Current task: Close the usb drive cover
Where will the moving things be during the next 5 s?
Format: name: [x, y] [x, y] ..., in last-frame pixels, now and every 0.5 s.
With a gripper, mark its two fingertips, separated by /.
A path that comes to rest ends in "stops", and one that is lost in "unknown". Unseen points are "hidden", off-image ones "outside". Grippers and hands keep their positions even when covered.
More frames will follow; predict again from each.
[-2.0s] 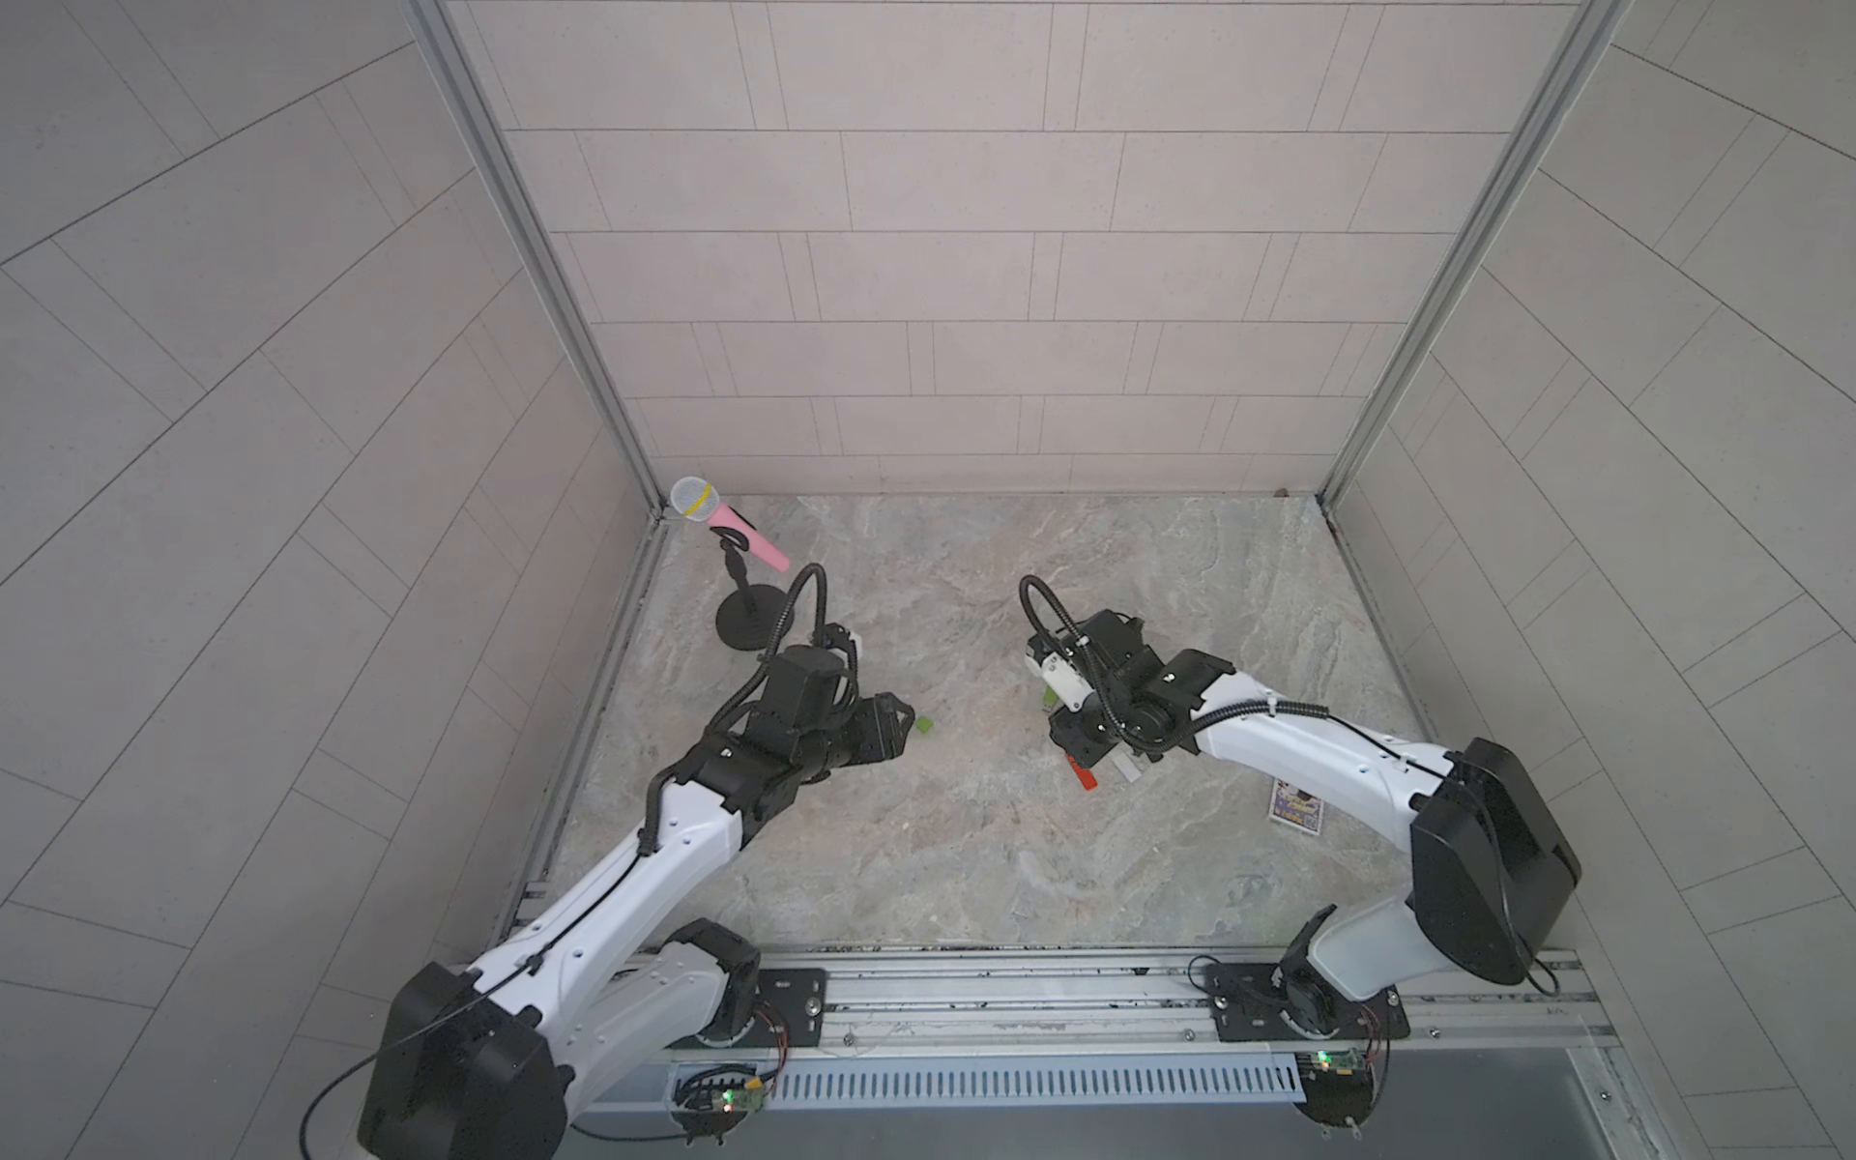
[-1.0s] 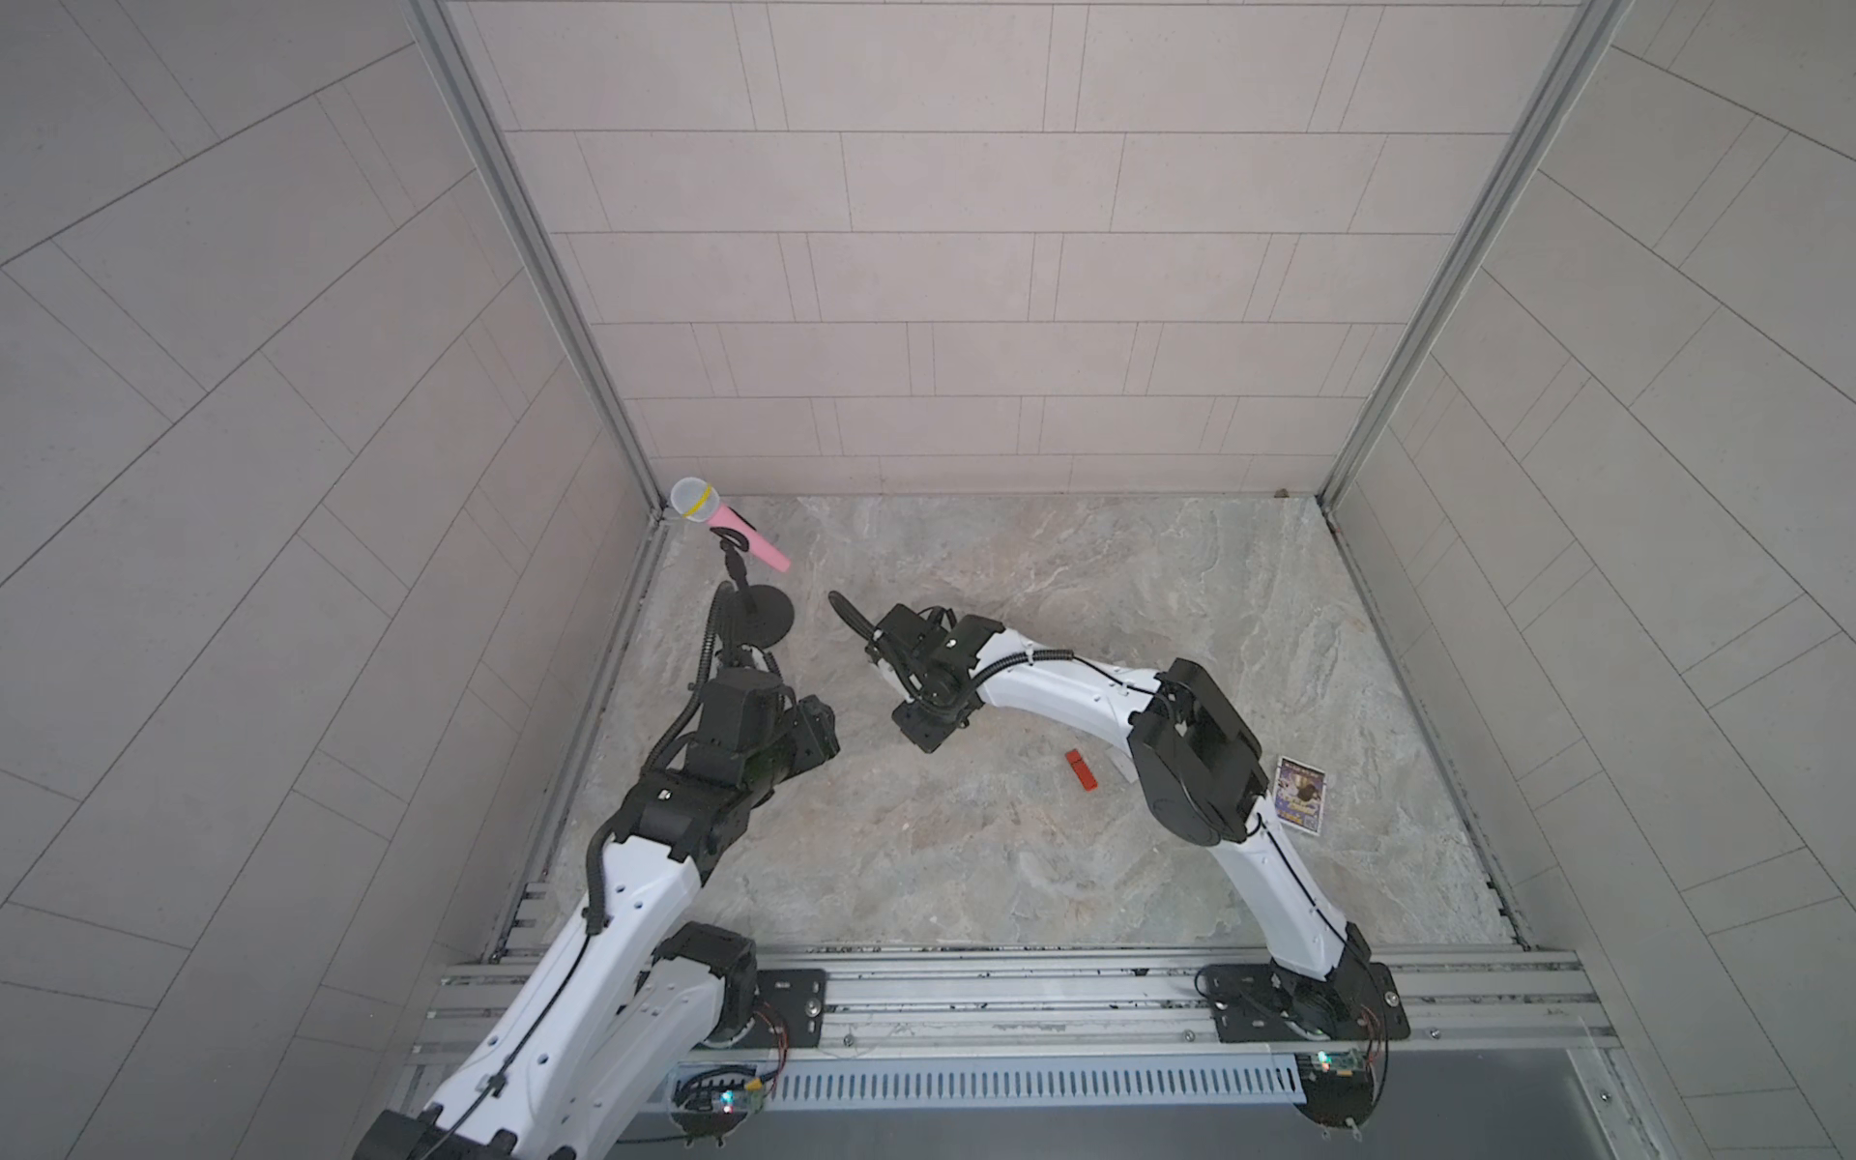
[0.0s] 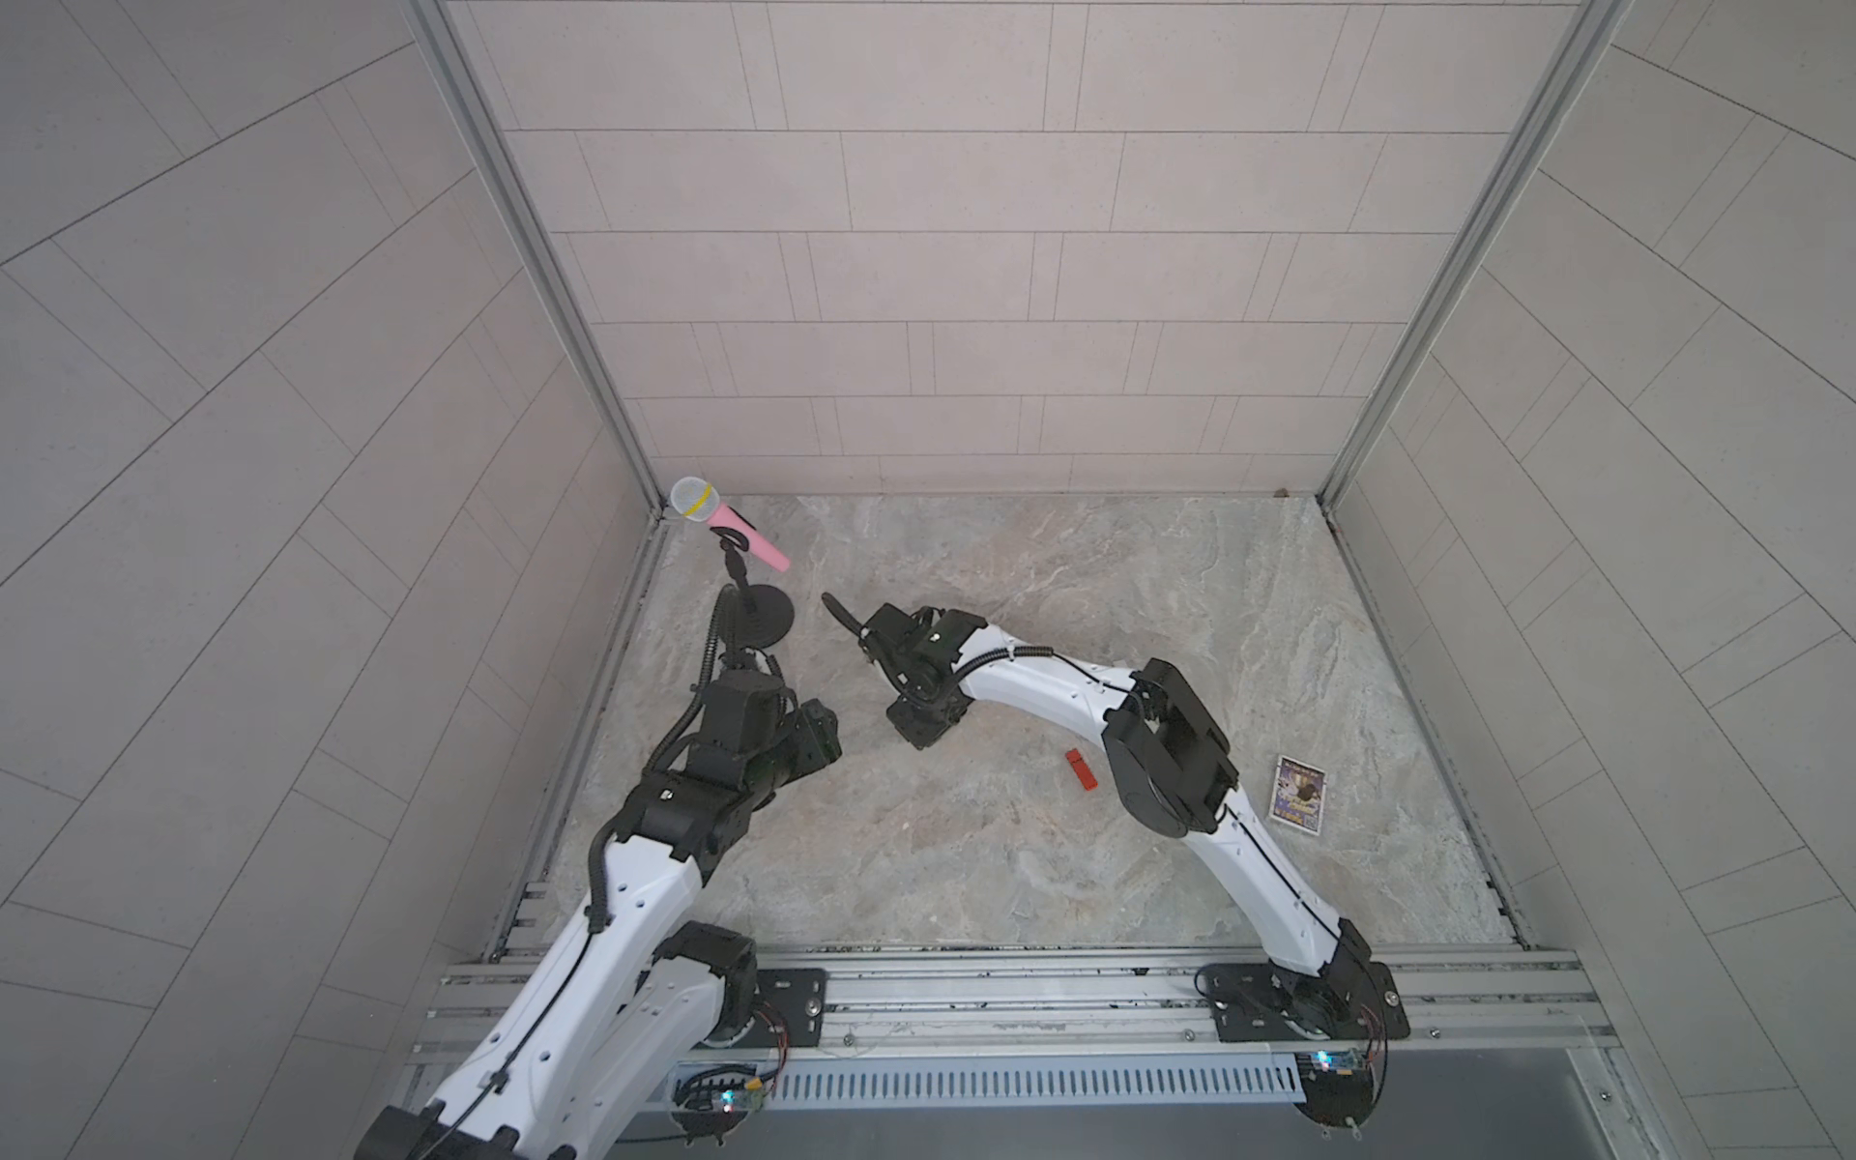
left gripper: [835, 716]/[835, 737] [841, 716]/[841, 737] [848, 721]/[848, 739] [863, 733]/[860, 747] [867, 731]/[864, 745] [870, 730]/[866, 744] [896, 728]/[891, 741] [965, 745]/[962, 752] [1009, 767]/[1006, 776] stops
right gripper: [911, 719]/[925, 734] [916, 722]/[925, 731] [945, 749]/[954, 757] [998, 789]/[1007, 797] [1002, 788]/[1010, 796] [1009, 785]/[1017, 793] [1020, 791]/[1029, 800] [1027, 785]/[1035, 794] [1016, 770]/[1022, 779] stops

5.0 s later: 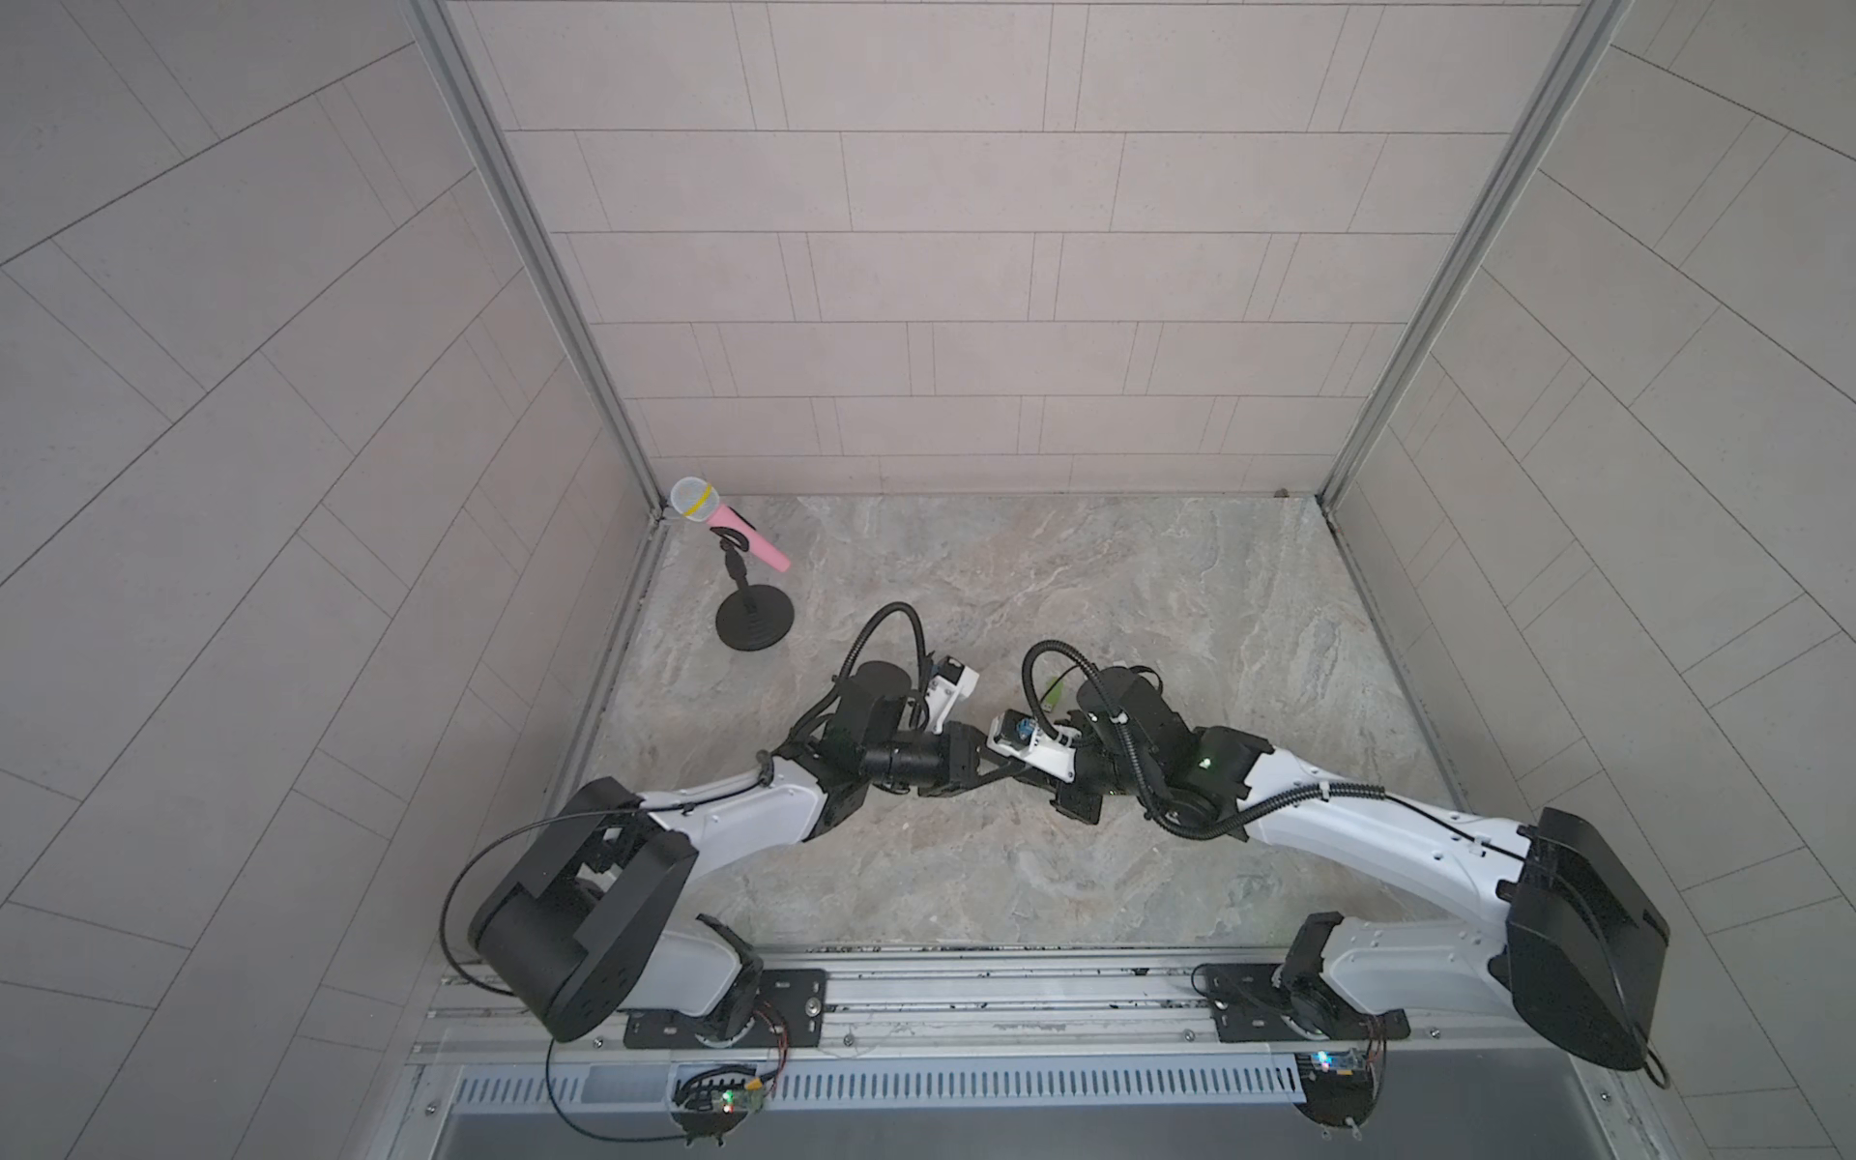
left gripper: [1015, 760]/[1012, 768] [1014, 755]/[1011, 761] [992, 731]/[989, 737] [954, 722]/[951, 728] [948, 731]/[945, 737] stops
right gripper: [1009, 763]/[1015, 771] [1018, 751]/[1026, 767] [1061, 708]/[1079, 728] [1047, 705]/[1056, 725] [1027, 708]/[1032, 728] [1006, 692]/[1016, 712] [998, 675]/[1012, 692] [1015, 673]/[1027, 690] [1030, 690]/[1041, 702] [1016, 709]/[1028, 721] [1007, 733]/[1019, 744]

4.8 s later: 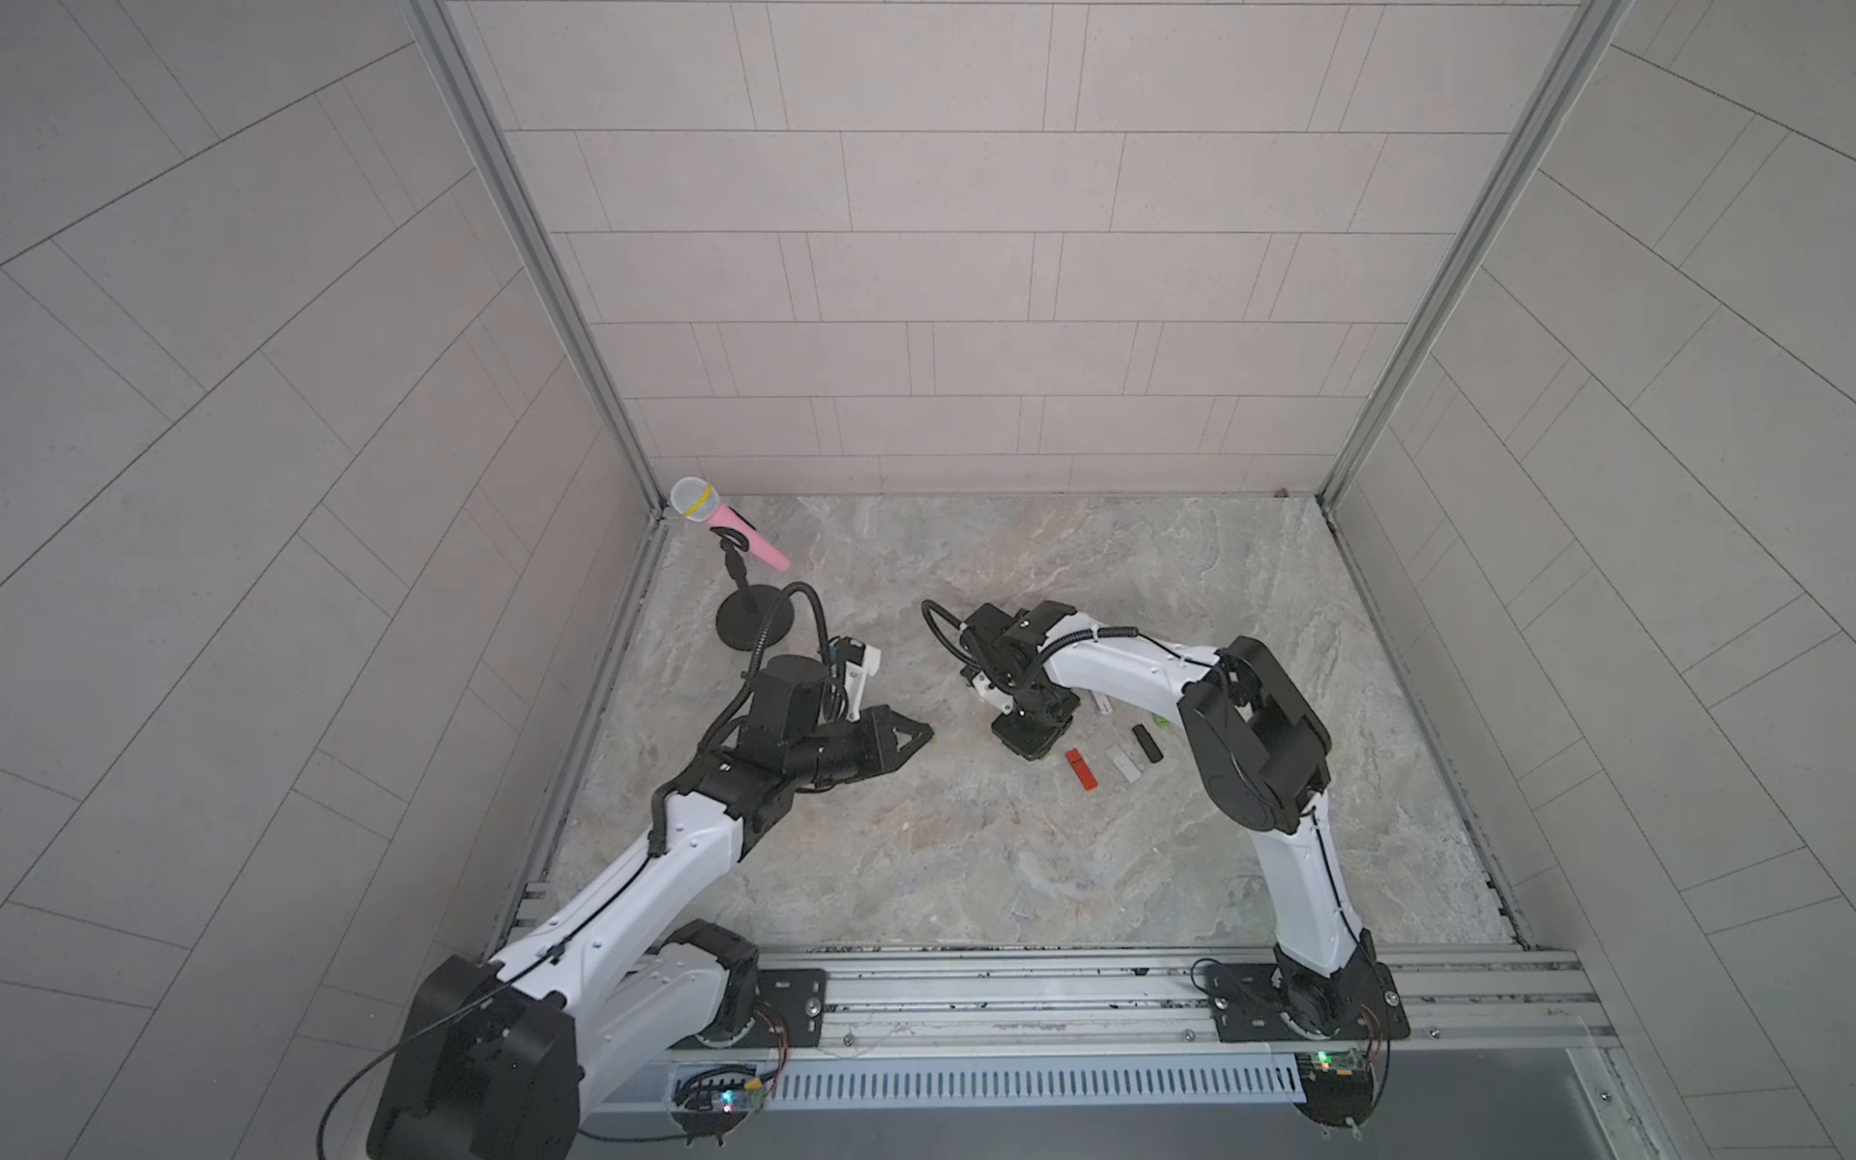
left gripper: [934, 731]/[931, 737] [934, 731]/[931, 737] [941, 736]/[938, 741] [966, 741]/[963, 747] [981, 742]/[978, 748] [985, 744]/[982, 749] [988, 745]/[985, 751] [989, 743]/[986, 749] [991, 740]/[988, 748] [994, 742]/[991, 752] [968, 717]/[961, 733]
right gripper: [1006, 734]/[1018, 745] [1009, 731]/[1021, 742] [1019, 743]/[1031, 754] [1028, 762]/[1028, 773] [1016, 761]/[1013, 773] [1011, 759]/[1008, 770] [1009, 757]/[1007, 769] [1009, 755]/[1006, 766] [1011, 754]/[1009, 766] [1012, 754]/[1009, 766] [1047, 746]/[1038, 758]

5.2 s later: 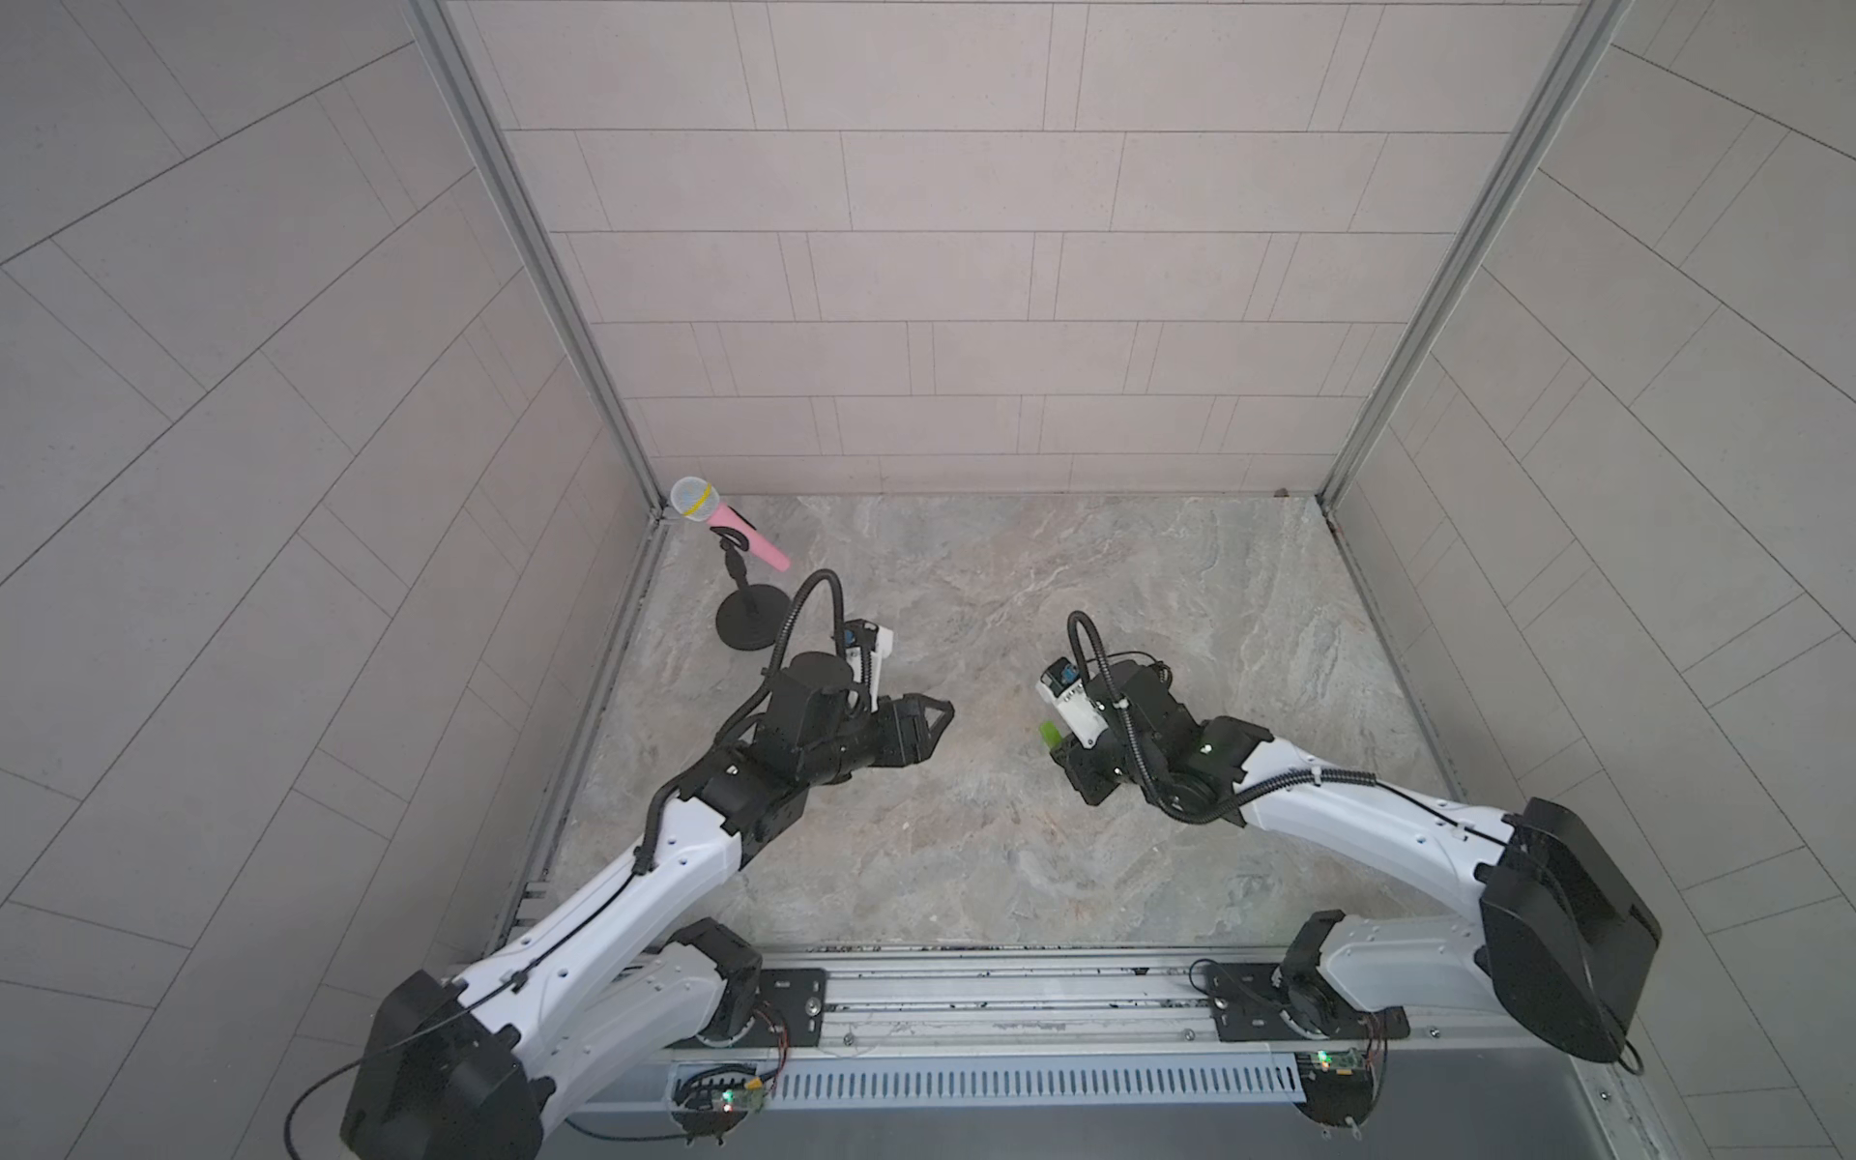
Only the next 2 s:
small green USB cap: [1047, 731] [1024, 739] hidden hidden [1009, 760]
green USB drive: [1058, 742] [1035, 751] hidden hidden [1024, 768]
left gripper: [954, 705]/[945, 722] [917, 684]/[915, 704] [898, 679]/[901, 699] [889, 676]/[883, 697] [854, 658]/[783, 678]
right gripper: [1064, 742]/[1053, 754] [1034, 749]/[1023, 763] [1023, 757]/[1017, 769] [1036, 749]/[1037, 763] [1170, 693]/[1249, 700]

